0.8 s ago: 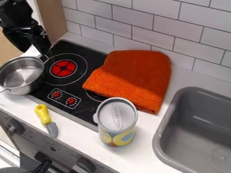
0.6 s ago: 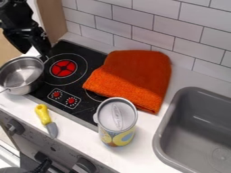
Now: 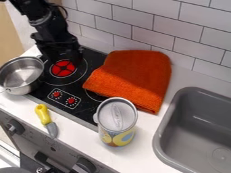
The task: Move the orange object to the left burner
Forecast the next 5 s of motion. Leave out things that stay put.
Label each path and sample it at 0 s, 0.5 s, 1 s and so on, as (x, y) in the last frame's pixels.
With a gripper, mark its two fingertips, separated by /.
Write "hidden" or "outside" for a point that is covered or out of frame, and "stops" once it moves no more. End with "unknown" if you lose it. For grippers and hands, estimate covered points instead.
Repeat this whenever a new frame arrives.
orange cloth: (133, 79) (133, 79) (133, 79) (133, 79) (131, 80) (126, 79) (125, 79) (122, 78) (117, 74) (111, 71) (103, 69)
robot gripper: (55, 63)/(77, 65) (81, 65)/(101, 68) (103, 73)/(114, 74) (120, 79)/(124, 79) (113, 83)/(117, 82) (105, 81)/(109, 80) (99, 79)/(103, 78) (92, 77)/(96, 76) (86, 74)/(90, 74) (80, 70)/(84, 70) (74, 67)/(78, 66)

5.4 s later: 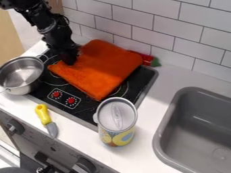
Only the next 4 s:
orange cloth: (96, 68) (86, 66) (84, 62) (82, 58) (79, 55) (78, 54) (76, 55) (73, 55) (67, 54)
robot gripper: (69, 65)/(73, 64) (58, 65)/(62, 65) (55, 62)/(59, 61) (53, 58)/(57, 58) (51, 55)/(55, 55) (49, 54)/(53, 53) (47, 52)/(51, 52) (44, 46)/(55, 45) (40, 39)/(60, 37)

